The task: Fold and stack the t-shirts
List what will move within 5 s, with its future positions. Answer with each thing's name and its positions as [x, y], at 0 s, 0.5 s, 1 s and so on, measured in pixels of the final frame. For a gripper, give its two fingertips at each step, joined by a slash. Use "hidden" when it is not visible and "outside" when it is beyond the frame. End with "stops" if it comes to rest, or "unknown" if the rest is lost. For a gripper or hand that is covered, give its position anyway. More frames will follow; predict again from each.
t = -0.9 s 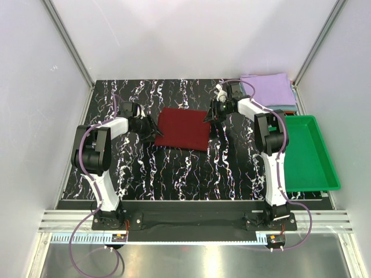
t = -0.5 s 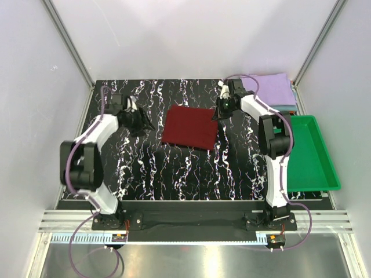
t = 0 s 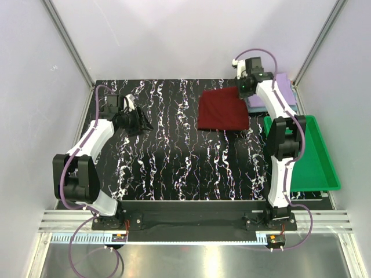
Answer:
dark red folded t-shirt: [223, 109] [239, 100] [260, 82] [262, 84] [263, 84] [264, 86] [267, 84] [266, 86] stops
left gripper: [154, 129]/[145, 133] [155, 129]/[146, 133] [155, 129]/[146, 133] [155, 129]/[146, 133] [155, 128]/[146, 133] [156, 127]/[147, 133] [157, 127]/[147, 133] [158, 127]/[148, 133] [159, 127]/[149, 132] [161, 124]/[150, 129] [163, 118]/[152, 122]
right gripper: [239, 97]/[242, 97] [253, 89]/[256, 89] [270, 71]/[273, 71] [273, 72]/[276, 73] [274, 73]/[277, 74] [274, 75]/[277, 76] [281, 73]/[284, 74] [280, 75]/[283, 76] [279, 78]/[283, 79] [279, 74]/[286, 77] [280, 64]/[292, 69]

